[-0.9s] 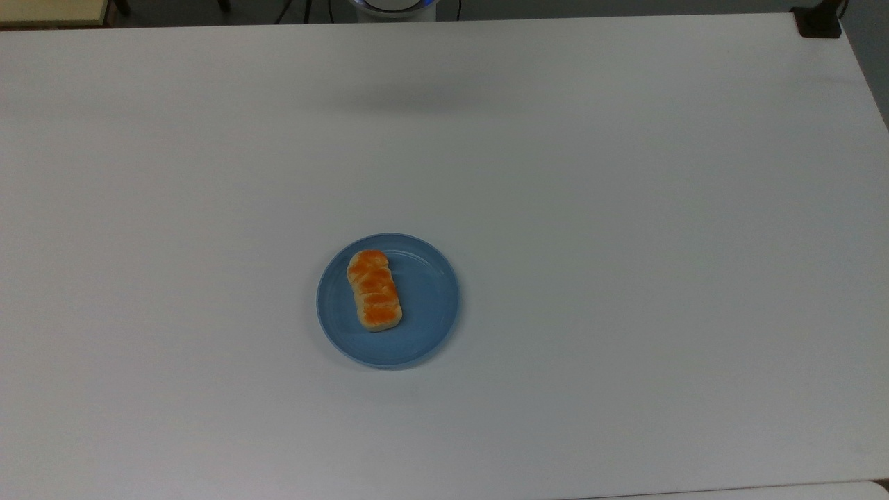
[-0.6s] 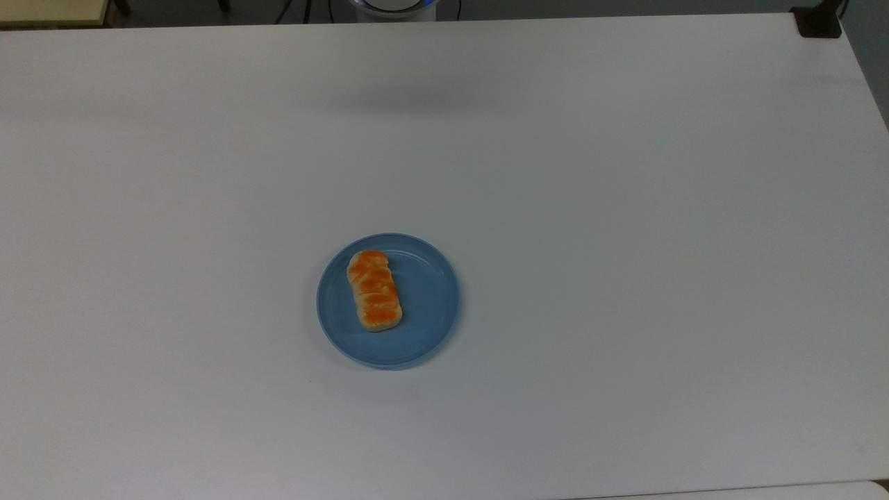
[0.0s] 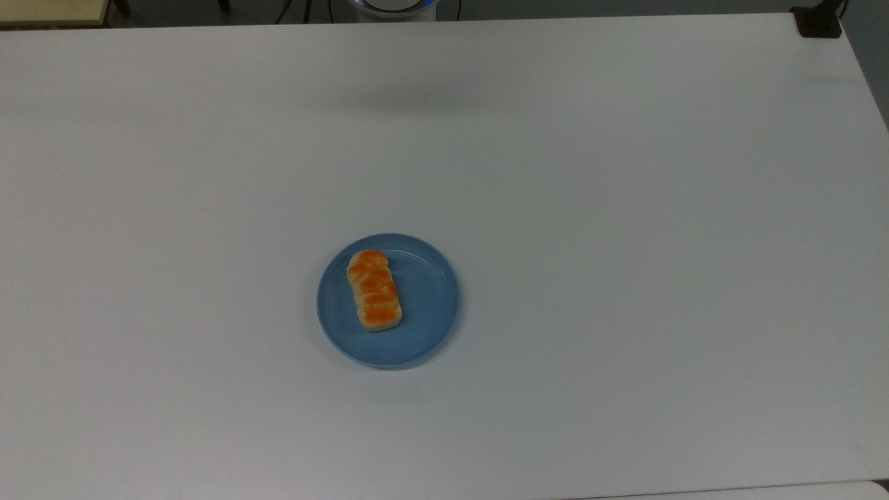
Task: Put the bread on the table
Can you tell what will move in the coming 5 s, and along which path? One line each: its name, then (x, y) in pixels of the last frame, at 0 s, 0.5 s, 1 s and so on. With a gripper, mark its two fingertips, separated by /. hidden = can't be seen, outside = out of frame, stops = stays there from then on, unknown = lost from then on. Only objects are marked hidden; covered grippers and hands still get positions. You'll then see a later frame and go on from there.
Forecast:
golden bread roll: (375, 290) (375, 290) (375, 290) (375, 290) (376, 291) (382, 293) (379, 298) (277, 276) (238, 270) stops
gripper: outside outside (237, 111)/(314, 119) (308, 245)/(373, 255) (347, 268)/(409, 280) (358, 280)/(400, 289) (376, 288)/(387, 291) (276, 262)/(285, 264) (229, 255)/(240, 258) (203, 245)/(264, 261) (190, 144)/(257, 165)

